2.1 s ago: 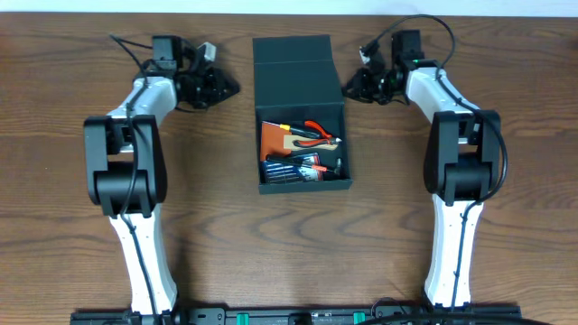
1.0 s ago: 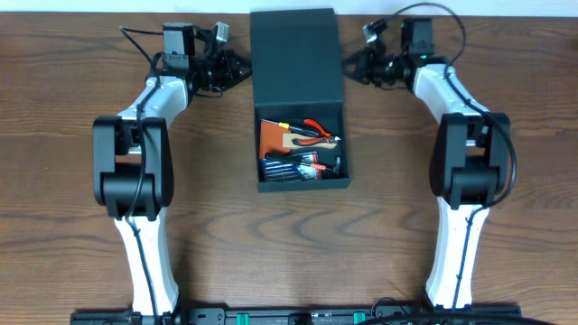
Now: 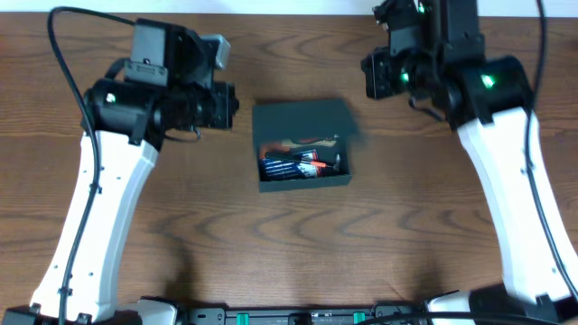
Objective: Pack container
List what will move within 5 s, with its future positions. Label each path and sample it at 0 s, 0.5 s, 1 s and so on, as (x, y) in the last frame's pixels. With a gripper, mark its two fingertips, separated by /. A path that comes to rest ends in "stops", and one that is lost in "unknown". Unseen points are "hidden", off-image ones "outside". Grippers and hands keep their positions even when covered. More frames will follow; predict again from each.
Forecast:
left gripper: (238, 104)/(238, 107) (254, 147)/(253, 150) (259, 168)/(258, 170) (256, 181)/(255, 181) (136, 212)/(183, 216) (55, 228)/(144, 236) (47, 230)/(149, 237) stops
right gripper: (364, 79)/(364, 75) (366, 118)/(365, 116) (351, 150)/(350, 147) (346, 167)/(345, 164) (433, 164)/(482, 158) (504, 199)/(571, 195) (502, 237)/(573, 232) (489, 238)/(571, 228) (482, 218)/(563, 218) (441, 206)/(514, 212) (409, 208)/(474, 212)

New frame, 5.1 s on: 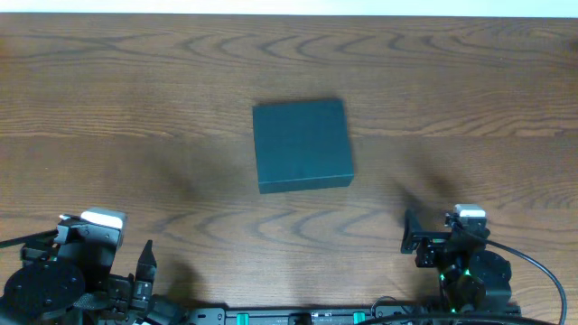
left gripper: (47, 233)/(150, 239) (47, 233)/(150, 239) (47, 233)/(150, 239) (47, 233)/(150, 239) (42, 238)/(146, 240) (45, 211)/(127, 200) (95, 176)/(162, 166) (98, 179)/(159, 165) (99, 192)/(156, 174) (106, 197)/(161, 180) (110, 199)/(163, 182)

